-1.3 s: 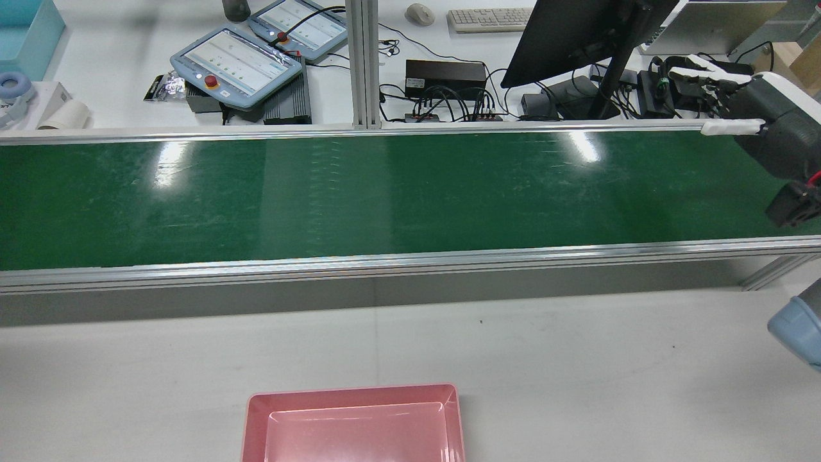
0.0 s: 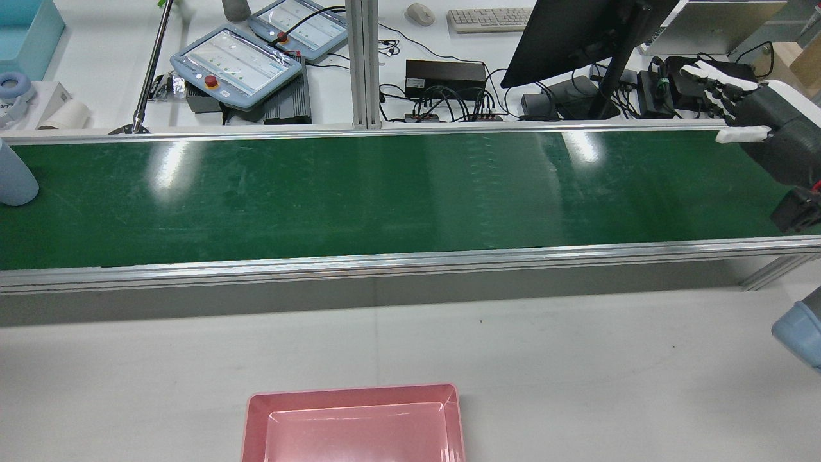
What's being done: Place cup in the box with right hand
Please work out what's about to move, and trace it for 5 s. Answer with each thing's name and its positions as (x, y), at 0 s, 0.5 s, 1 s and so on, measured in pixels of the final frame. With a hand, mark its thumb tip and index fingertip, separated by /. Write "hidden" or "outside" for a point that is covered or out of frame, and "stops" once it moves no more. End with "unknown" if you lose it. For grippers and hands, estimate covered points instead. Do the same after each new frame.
light blue plastic cup: (3, 171) (71, 166) (129, 164) (192, 162) (275, 160) (361, 158) (428, 156) (476, 155) (557, 152) (607, 148) (658, 129)
five-fingered robot hand: (717, 137)/(682, 69) (713, 135)/(680, 71) (710, 135)/(679, 71) (700, 139)/(674, 70) (681, 148)/(658, 78) (664, 160)/(636, 92) (655, 169)/(623, 101) (649, 170)/(618, 103) (637, 174)/(608, 109) (628, 166)/(607, 114) (631, 148)/(617, 113)
human hand on the right: outside outside outside (521, 1)/(530, 8) outside outside outside outside outside (480, 0)/(488, 4) outside

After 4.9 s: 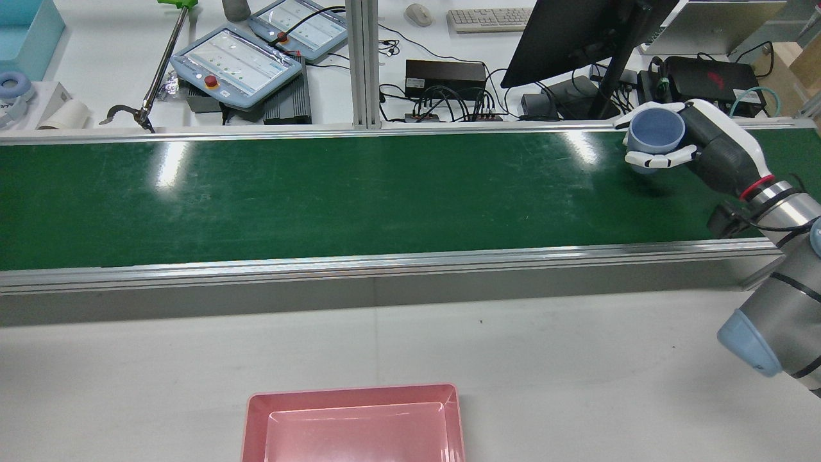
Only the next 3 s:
light blue plastic cup: (653, 139) (681, 89) (619, 126) (497, 275) (414, 392) (406, 410) (406, 421)
five-fingered robot hand: (626, 157)/(613, 123) (649, 110)/(635, 73) (587, 155)/(566, 113) (474, 314)/(430, 256) (398, 441)/(339, 363) (420, 409)/(367, 324) (473, 320)/(430, 236)

